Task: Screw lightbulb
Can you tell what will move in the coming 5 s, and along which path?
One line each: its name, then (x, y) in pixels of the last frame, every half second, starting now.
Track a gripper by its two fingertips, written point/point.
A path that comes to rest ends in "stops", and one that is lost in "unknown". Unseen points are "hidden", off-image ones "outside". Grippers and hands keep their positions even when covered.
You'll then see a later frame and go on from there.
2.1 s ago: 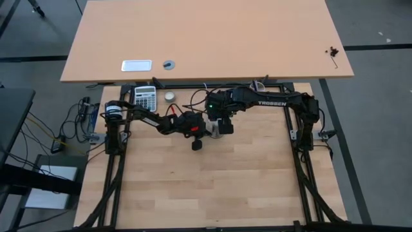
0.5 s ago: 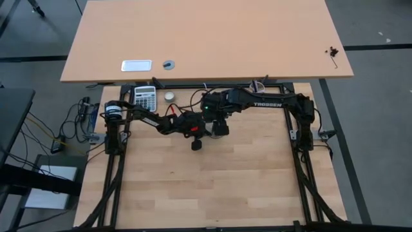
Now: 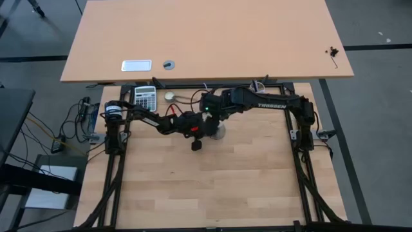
robot's right gripper: (209, 122)/(213, 115) (213, 122)/(221, 115) (213, 125)/(222, 117) (219, 126)/(219, 116) (213, 122)/(218, 112) (212, 125)/(221, 118) (220, 127)/(218, 117) (221, 126)/(217, 117) (216, 128)/(221, 118) (212, 123)/(220, 116) (217, 129)/(216, 119)

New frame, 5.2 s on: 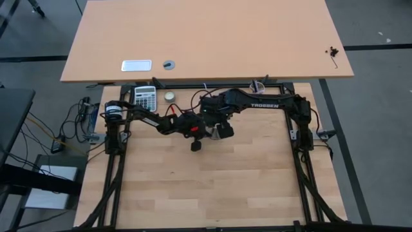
robot's right gripper: (220, 127)/(217, 117) (217, 125)/(219, 114) (215, 129)/(218, 116) (216, 131)/(217, 118) (216, 128)/(217, 117) (215, 130)/(216, 119) (214, 132)/(215, 122) (218, 134)/(215, 122) (214, 132)/(218, 119) (217, 130)/(226, 121) (223, 129)/(221, 119)

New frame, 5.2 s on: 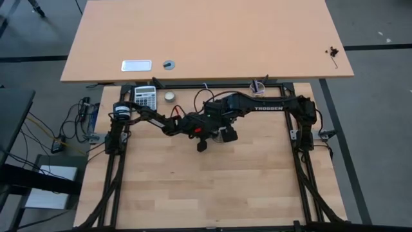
white light bulb: (218, 125) (217, 124) (217, 124) (217, 125) hidden (204, 109) stops
robot's right gripper: (223, 130)/(220, 119) (215, 126)/(223, 115) (217, 128)/(226, 119) (225, 128)/(223, 118) (220, 129)/(217, 118) (218, 130)/(222, 119) (229, 126)/(229, 125) (229, 131)/(229, 131) (228, 133)/(228, 133) (236, 131)/(236, 130) (247, 131)/(247, 131)

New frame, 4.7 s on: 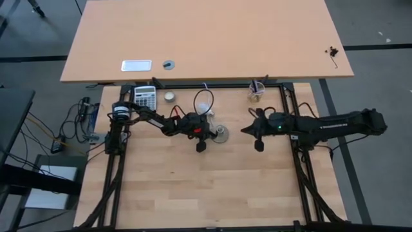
robot's left gripper: (216, 136)/(216, 136) (216, 136)/(216, 136) (216, 135)/(216, 135) (217, 135)/(217, 135) (217, 134)/(217, 135) (218, 134)/(218, 134) (218, 134)/(218, 134) (218, 134)/(218, 134) (218, 135)/(218, 135) (216, 130)/(216, 130) (207, 122)/(207, 122)
robot's right gripper: (241, 130)/(241, 130) (251, 130)/(251, 130) (254, 130)/(254, 130) (253, 129)/(254, 128) (254, 129)/(254, 128) (258, 129)/(258, 129) (257, 128)/(257, 128) (255, 127)/(255, 127) stops

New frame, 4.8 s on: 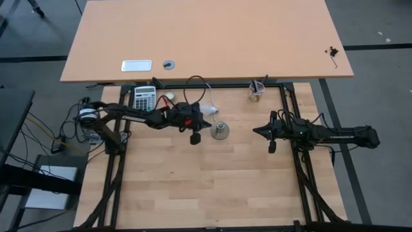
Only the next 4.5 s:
robot's left gripper: (212, 126)/(212, 126) (200, 120)/(200, 120) (187, 115)/(187, 115) (175, 112)/(175, 112) (164, 111)/(164, 111) (155, 113)/(155, 113) (154, 119)/(154, 119) (154, 124)/(154, 124) (154, 122)/(154, 122) (161, 127)/(161, 127)

